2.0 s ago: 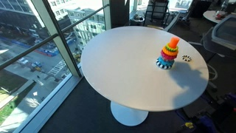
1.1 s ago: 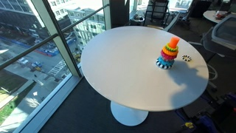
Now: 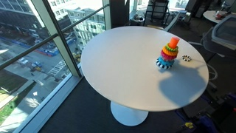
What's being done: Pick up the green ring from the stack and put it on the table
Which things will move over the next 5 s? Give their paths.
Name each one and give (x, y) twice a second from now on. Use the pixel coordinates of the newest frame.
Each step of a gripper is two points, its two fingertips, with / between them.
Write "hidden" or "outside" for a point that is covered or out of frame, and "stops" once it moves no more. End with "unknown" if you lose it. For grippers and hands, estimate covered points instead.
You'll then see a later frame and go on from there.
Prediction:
green ring: (171, 48) (171, 48) (171, 48) (171, 48) (171, 48) (171, 48) (171, 48) (171, 48) (171, 47) (172, 41) (173, 34)
gripper: (199, 17)/(188, 21) (193, 22)/(183, 26) (193, 26)/(182, 30) (189, 33)/(178, 37) (187, 38)/(176, 42) (186, 42)/(175, 46) (183, 44)/(173, 48) (180, 46)/(170, 50) (177, 48)/(169, 50) (177, 43)/(169, 46) (178, 34)/(171, 37)

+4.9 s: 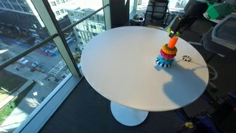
green ring: (173, 33) (173, 38) (173, 46) (169, 57) (164, 62) (158, 64) (157, 65) (156, 67) (155, 69) stops
gripper: (178, 35)/(171, 37) (176, 37)/(169, 39) (178, 47)/(173, 50) (175, 58)/(170, 62) (168, 63)/(162, 67) (162, 64)/(156, 68) (161, 67)/(154, 71) (161, 66)/(153, 72) (163, 62)/(154, 67) (171, 53)/(162, 58) (182, 41)/(172, 45)

